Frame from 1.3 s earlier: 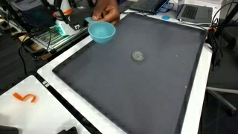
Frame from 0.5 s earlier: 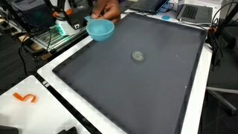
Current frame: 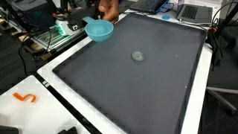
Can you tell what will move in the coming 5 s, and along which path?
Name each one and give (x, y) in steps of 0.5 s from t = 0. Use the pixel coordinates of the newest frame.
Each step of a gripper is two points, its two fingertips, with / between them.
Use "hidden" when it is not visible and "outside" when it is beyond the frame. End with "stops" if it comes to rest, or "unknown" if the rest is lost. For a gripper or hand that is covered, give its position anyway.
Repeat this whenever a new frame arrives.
teal measuring scoop: (99, 30) (99, 30) (99, 30) (99, 30) (99, 30) (124, 24) (147, 19) (159, 25) (166, 26) (170, 27) (173, 28)
gripper: (76, 25)/(90, 19) (77, 25)/(91, 19) (77, 25)/(91, 19) (77, 25)/(91, 19) (77, 25)/(91, 19) (91, 19)/(103, 14) (118, 16)/(124, 13) (134, 23)/(137, 21) (144, 24)/(145, 23) (148, 27)/(149, 25) (152, 27)/(152, 26)

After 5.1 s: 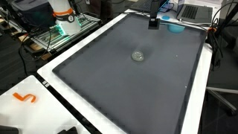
teal measuring scoop: (174, 28) (176, 27) (178, 27) (181, 26) (183, 26) (186, 25) (187, 26) (182, 30) (175, 36) (167, 40) (159, 45)
gripper: (152, 27)/(153, 26) (154, 27)/(155, 26) (156, 27)/(156, 25) (157, 26)/(157, 24) (158, 26)/(159, 23) (159, 27)/(161, 22) (157, 30)/(160, 23) (152, 35)/(155, 26) (144, 43)/(147, 32) (137, 49)/(139, 38) (130, 53)/(133, 42)

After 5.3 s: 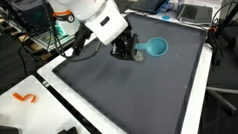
teal measuring scoop: (154, 47) (151, 47) (148, 48) (146, 47) (144, 42) (148, 32) (150, 22) (150, 18) (146, 27) (138, 41) (136, 46)
gripper: (128, 54)/(131, 43) (125, 56)/(127, 45) (124, 56)/(125, 46) (123, 56)/(123, 46) (123, 52)/(122, 43) (125, 42)/(123, 34) (127, 29)/(125, 23) (127, 24)/(125, 18) (125, 35)/(123, 29) (119, 47)/(117, 40) (119, 52)/(117, 45)

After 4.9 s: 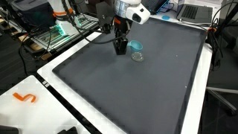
teal measuring scoop: (135, 46) (136, 48) (137, 51) (137, 53) (137, 53) (137, 53) (137, 54) (137, 54) (137, 54) (138, 53) (141, 49)
gripper: (119, 51)/(116, 44) (121, 54)/(119, 47) (121, 57)/(120, 50) (120, 58)/(118, 51) (120, 59)/(118, 52) (120, 59)/(118, 52) (120, 60)/(118, 53) (120, 60)/(118, 52) (120, 60)/(118, 53) (121, 59)/(118, 52) (124, 57)/(122, 50)

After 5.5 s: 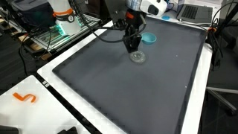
teal measuring scoop: (148, 38) (159, 26) (169, 20) (170, 22) (169, 24) (168, 26) (168, 28) (168, 30) (170, 31) (174, 31) (181, 33)
gripper: (129, 48)/(126, 41) (139, 35)/(136, 29) (150, 28)/(147, 24) (151, 29)/(148, 25) (151, 30)/(148, 27) (150, 31)/(148, 28) (150, 33)/(147, 30) (150, 34)/(148, 31) (152, 35)/(150, 32) (155, 36)/(152, 32) (159, 38)/(157, 32)

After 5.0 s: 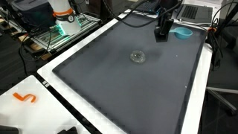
teal measuring scoop: (181, 33) (187, 34) (191, 36) (188, 38) (183, 38) (177, 39) (172, 38) (168, 36) (164, 37) (160, 37) (157, 38)
gripper: (159, 38)/(157, 32) (162, 41)/(162, 33) (159, 44)/(162, 33) (155, 46)/(157, 34) (150, 48)/(152, 35) (146, 51)/(146, 38) (142, 53)/(143, 40) (141, 50)/(141, 37) (136, 48)/(135, 36) (134, 48)/(133, 37) (133, 51)/(133, 40)

